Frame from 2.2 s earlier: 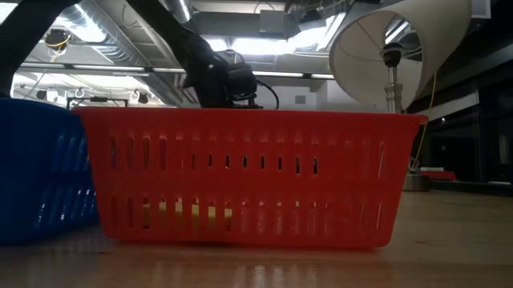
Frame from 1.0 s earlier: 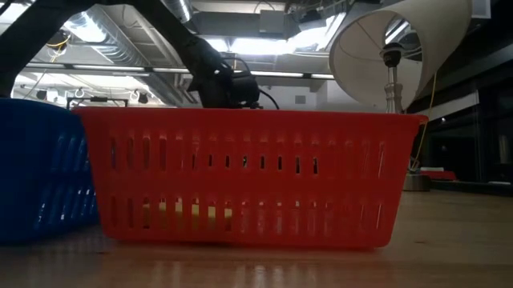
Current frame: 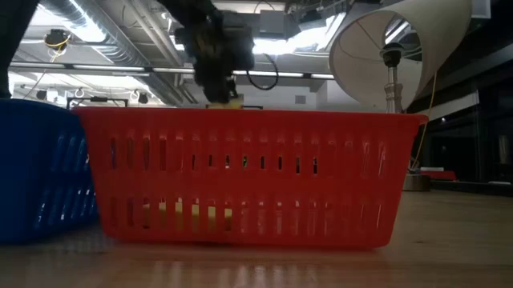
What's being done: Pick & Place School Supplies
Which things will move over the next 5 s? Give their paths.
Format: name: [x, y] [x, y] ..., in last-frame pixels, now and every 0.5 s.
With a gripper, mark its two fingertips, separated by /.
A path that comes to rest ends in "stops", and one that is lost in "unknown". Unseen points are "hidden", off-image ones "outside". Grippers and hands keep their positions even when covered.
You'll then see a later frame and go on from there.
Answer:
yellow sponge: [225, 105] [235, 82] [237, 79] [241, 92] [241, 139] [240, 207] [244, 208] stops
robot's left gripper: [227, 105]/[227, 105] [252, 65]/[252, 65] [248, 68]/[248, 68] [244, 101]/[244, 101] [246, 107]/[244, 97] [259, 105]/[255, 86] [233, 68]/[232, 62] [222, 27]/[222, 20] [209, 23]/[207, 14] [204, 24]/[202, 15] [204, 24]/[203, 15]

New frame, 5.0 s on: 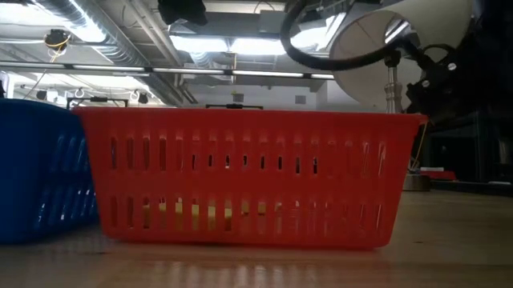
yellow sponge: [188, 216] [188, 216] [188, 216] [188, 216] [188, 216] [188, 216] [198, 215] [203, 214] stops
yellow sponge: hidden hidden hidden [316, 86] [300, 115] [284, 193] [285, 214] stops
robot's left gripper: [204, 24]/[203, 15] [201, 26]/[200, 18] [201, 26]/[200, 18] [194, 32]/[193, 24] [182, 26]/[181, 18] [162, 15]/[162, 9] [147, 26]/[145, 16] [170, 8]/outside [179, 7]/outside outside outside
robot's right gripper: outside outside outside [313, 99]/[322, 107] [268, 139]/[278, 150] [251, 129]/[272, 150] [379, 109]/[383, 112] outside outside outside outside

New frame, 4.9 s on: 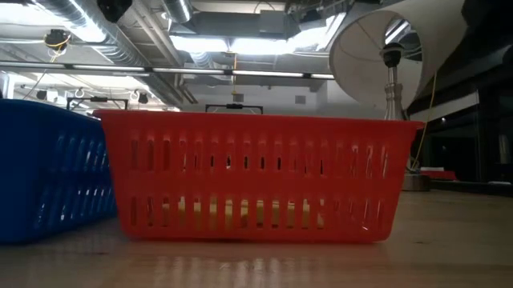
red plastic basket: [256, 176] [256, 176] [256, 176] [256, 176] [256, 176] [256, 176] [256, 176] [256, 176] [256, 176] [289, 178] [311, 179]
yellow sponge: [203, 214] [203, 214] [203, 214] [203, 214] [203, 214] [203, 214] [203, 214] [203, 214] [203, 214] [224, 214] [238, 214]
yellow sponge: [287, 215] [287, 215] [287, 215] [287, 215] [287, 215] [287, 215] [287, 215] [287, 215] [287, 215] [310, 218] [325, 220]
yellow sponge: hidden hidden hidden hidden hidden hidden [467, 70] [362, 86] [285, 162] hidden hidden
robot's left gripper: outside [115, 12]/[107, 1] [106, 6]/outside [104, 0]/outside outside outside [110, 2]/outside [113, 18]/[107, 7] [107, 13]/[100, 1] [104, 9]/outside [111, 24]/[108, 13]
robot's right gripper: outside outside outside outside outside outside outside [328, 66]/[326, 72] [277, 109]/[276, 119] [330, 119]/[337, 141] outside

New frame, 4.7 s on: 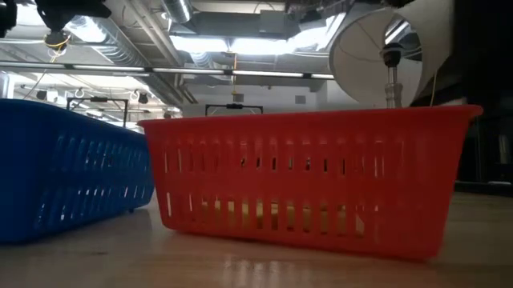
red plastic basket: [311, 179] [311, 179] [311, 179] [311, 179] [290, 178] [263, 177] [247, 176] stops
yellow sponge: [238, 214] [238, 214] [238, 214] [238, 214] [224, 214] [206, 213] [195, 212] stops
yellow sponge: [325, 220] [325, 220] [325, 220] [325, 220] [308, 218] [287, 216] [274, 215] stops
robot's left gripper: [110, 14]/[106, 2] [113, 25]/[112, 13] [117, 16]/[116, 4] [118, 14]/[117, 2] [118, 13]/[117, 0] [118, 13]/[117, 1] [118, 13]/[117, 1] [120, 4]/outside outside outside outside
robot's right gripper: [438, 81]/[452, 116] outside [494, 130]/[503, 134] [456, 172]/[457, 172] [395, 178]/[395, 178] [347, 182]/[347, 182] [418, 172]/[426, 172] outside outside outside outside

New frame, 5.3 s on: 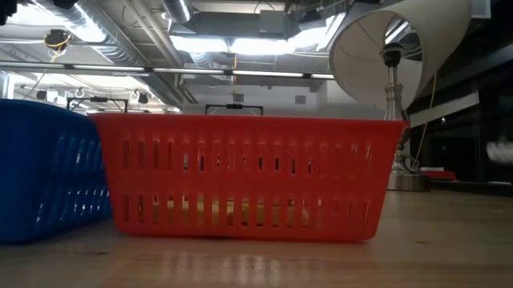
robot's left gripper: outside outside outside outside outside outside outside outside outside outside [124, 42]/[125, 39]

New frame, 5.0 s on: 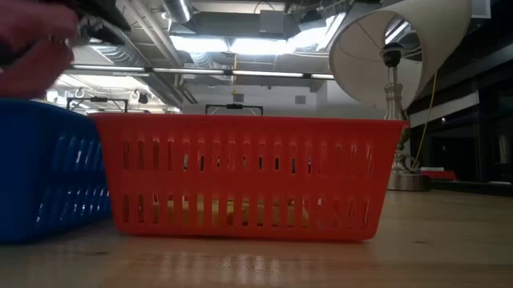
pink-handled cutters: [42, 44] [58, 117] [64, 123] [65, 139] [67, 156] [68, 172] stops
robot's left gripper: [124, 42]/[125, 39] [120, 107]/[121, 105] [122, 116]/[124, 114] [127, 119]/[146, 98] [171, 84]/[180, 69] [194, 148]/[206, 140] [199, 168]/[205, 169] [198, 187]/[198, 187] [170, 116]/[171, 116] [76, 57]/[79, 54] [23, 72]/[27, 70]

